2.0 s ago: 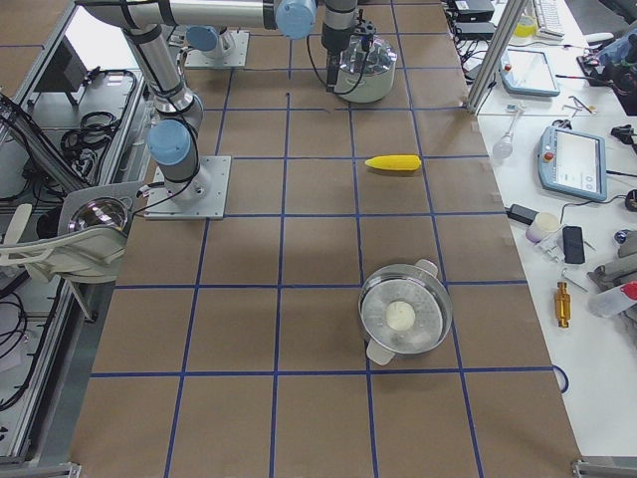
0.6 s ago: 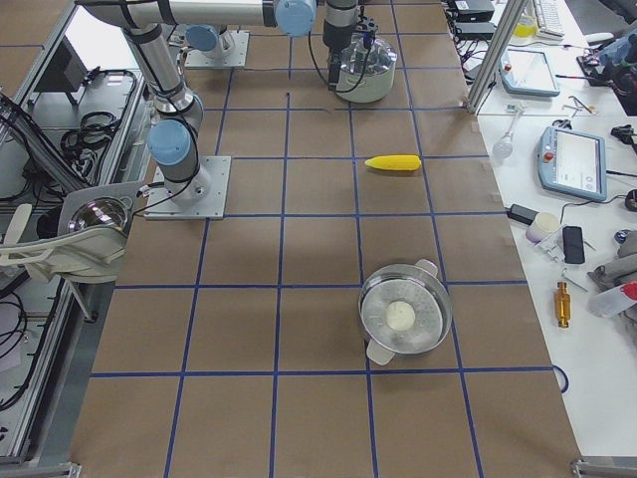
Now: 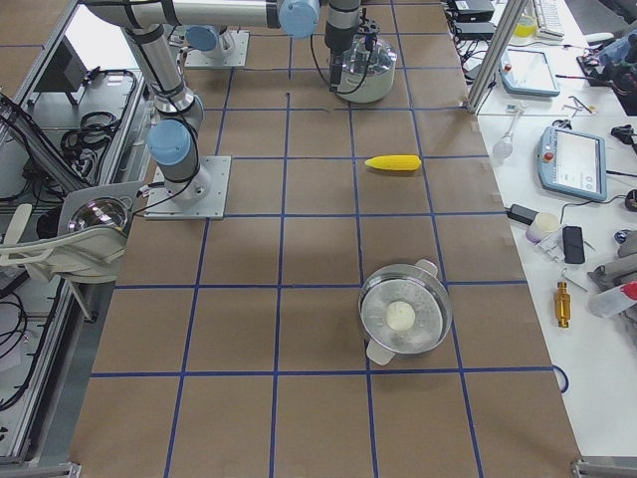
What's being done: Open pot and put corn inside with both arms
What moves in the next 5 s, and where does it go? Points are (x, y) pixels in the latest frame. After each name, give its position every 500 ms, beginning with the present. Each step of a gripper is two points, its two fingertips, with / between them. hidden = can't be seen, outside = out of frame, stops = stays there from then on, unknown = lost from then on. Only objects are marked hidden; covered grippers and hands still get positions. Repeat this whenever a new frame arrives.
robot's left gripper: outside outside outside outside (366, 19)/(370, 30) (366, 32)/(369, 45) (365, 35)/(367, 49) (366, 39)/(367, 50) stops
robot's right gripper: (334, 71)/(333, 91) (335, 69)/(334, 89) (334, 68)/(333, 89) (334, 70)/(332, 90) (333, 72)/(332, 92) (336, 76)/(335, 96) (346, 81)/(345, 100) (350, 81)/(349, 100) (351, 85)/(350, 103) (354, 88)/(354, 106) (371, 100)/(371, 119)

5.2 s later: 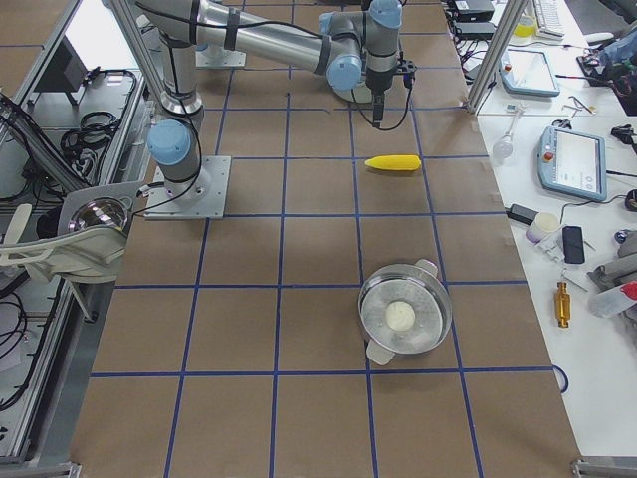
yellow corn cob: (393, 162) (393, 162) (393, 162) (393, 162) (393, 162) (389, 129) (384, 87) (379, 46) (373, 54) (366, 63) (363, 67)
glass pot lid: hidden (370, 21) (366, 21) (361, 22) (356, 22) (355, 24) (354, 26) stops
robot's left gripper: (370, 40)/(371, 47) (375, 16)/(377, 23) outside/(374, 1) (363, 4)/(364, 9) (361, 16)/(360, 21) (360, 19)/(359, 25) (359, 20)/(359, 26) (360, 15)/(359, 25) (361, 5)/(360, 16) outside/(358, 4) outside
robot's right gripper: (376, 107)/(376, 126) (389, 129)/(389, 148) (393, 150)/(392, 169) (393, 153)/(392, 172) (393, 159)/(393, 169) (402, 131)/(401, 140) (396, 67)/(396, 75) (378, 48)/(378, 53) (367, 50)/(367, 55) (364, 48)/(365, 58) (372, 37)/(372, 54)

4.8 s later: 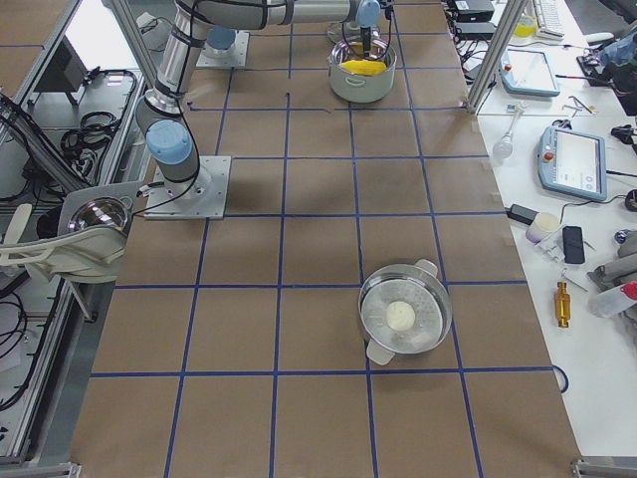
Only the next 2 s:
glass pot lid: (353, 31) (354, 31) (355, 31) (359, 40) (362, 46)
robot's right gripper: (366, 41)/(367, 57) (378, 41)/(377, 57) (372, 59)/(367, 77) (350, 70)/(347, 88) (341, 67)/(340, 86)

